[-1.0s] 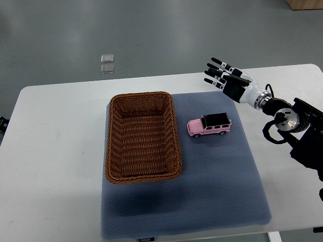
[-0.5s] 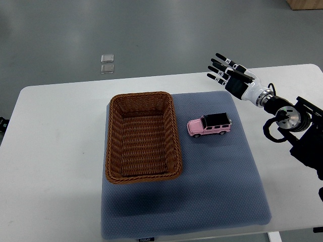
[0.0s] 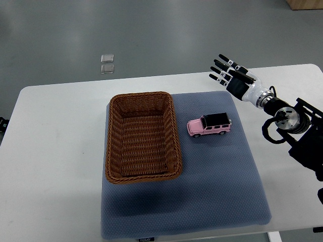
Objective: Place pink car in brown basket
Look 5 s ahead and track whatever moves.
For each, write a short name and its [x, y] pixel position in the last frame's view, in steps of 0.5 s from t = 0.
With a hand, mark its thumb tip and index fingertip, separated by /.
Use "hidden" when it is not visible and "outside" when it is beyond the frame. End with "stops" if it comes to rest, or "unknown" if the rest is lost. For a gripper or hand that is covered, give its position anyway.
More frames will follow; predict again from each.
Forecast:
pink toy car: [209, 125] [209, 125] [209, 125] [209, 125] [210, 125] [210, 126] [209, 116] [191, 92] [151, 104] [136, 120] [141, 135]
right robot hand: [229, 72]/[219, 55] [229, 73]/[217, 51] [212, 89]/[204, 62] [212, 118]/[198, 89] [216, 133]/[198, 109] [213, 134]/[198, 116] [212, 124]/[198, 109] [195, 100]/[180, 84] [157, 111]/[139, 95] [144, 125]/[125, 108] [151, 138]/[127, 113]

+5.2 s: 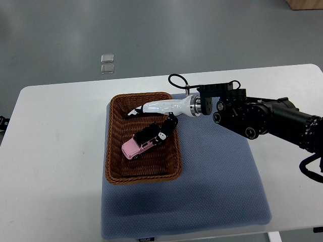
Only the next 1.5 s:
right robot hand: [154, 143]/[128, 115] [178, 117]/[158, 94] [202, 91]/[188, 72] [217, 76]/[206, 59]

